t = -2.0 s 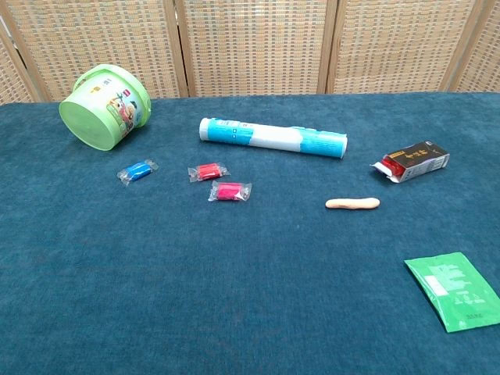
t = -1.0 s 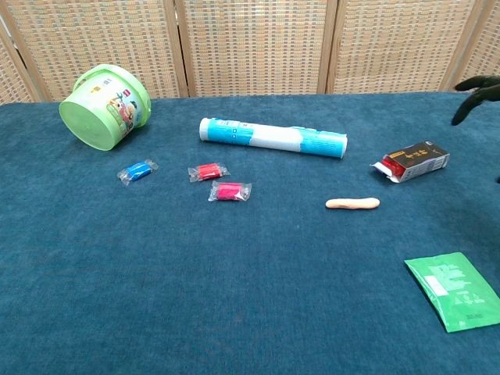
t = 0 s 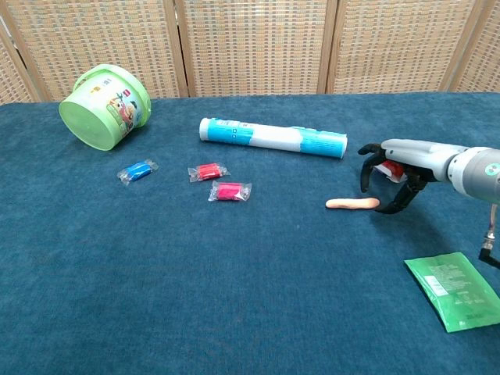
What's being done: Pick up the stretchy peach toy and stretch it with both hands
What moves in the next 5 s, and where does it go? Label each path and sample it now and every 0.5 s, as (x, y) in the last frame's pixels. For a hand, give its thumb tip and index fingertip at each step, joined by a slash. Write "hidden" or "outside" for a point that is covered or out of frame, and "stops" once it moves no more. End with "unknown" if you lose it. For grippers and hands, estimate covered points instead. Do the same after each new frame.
stretchy peach toy: (353, 204) (353, 204) (353, 204) (359, 205) (351, 188) (306, 135) (236, 113) (203, 137) (204, 143) stops
left robot hand: outside outside outside outside outside outside outside (124, 149)/(159, 100) (157, 152)/(182, 119) (183, 155)/(201, 130) (196, 158)/(210, 137)
right robot hand: (377, 209)/(364, 191) (362, 207)/(351, 191) (360, 209)/(352, 196) (365, 210)/(360, 199) (357, 193)/(353, 182) (312, 143)/(312, 131) (246, 126)/(248, 115) (213, 149)/(217, 138) (212, 155)/(217, 144) stops

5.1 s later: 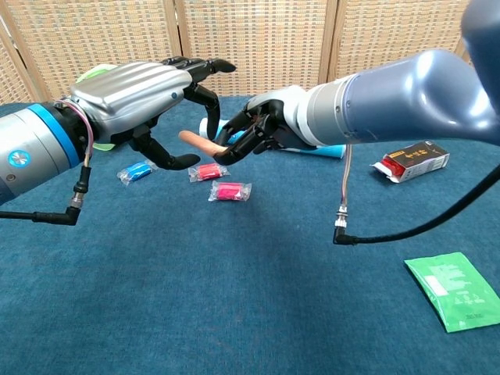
stretchy peach toy: (205, 145) (203, 146) (207, 145) (212, 145) (221, 143) (222, 132) (216, 114) (192, 85) (189, 66) (218, 66) (247, 84)
left robot hand: (198, 159)/(211, 138) (203, 161)/(213, 142) (208, 158)/(215, 144) (212, 155)/(217, 144) (212, 148)/(216, 139) (197, 134)/(201, 124) (156, 106)/(161, 98) (81, 81)/(87, 72) outside outside outside
right robot hand: (215, 156)/(220, 145) (213, 158)/(219, 147) (216, 158)/(222, 146) (219, 158)/(225, 146) (231, 154)/(233, 142) (258, 148)/(259, 135) (287, 137)/(290, 123) (331, 109)/(334, 95) (392, 104)/(393, 89) (448, 109)/(445, 94) outside

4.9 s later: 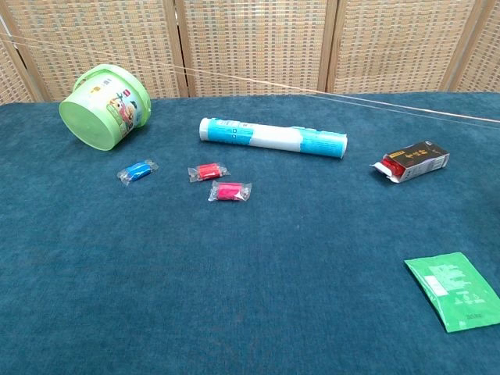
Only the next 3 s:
stretchy peach toy: (246, 79) (250, 102) (253, 111) (351, 146) (437, 265) (453, 293) (453, 293)

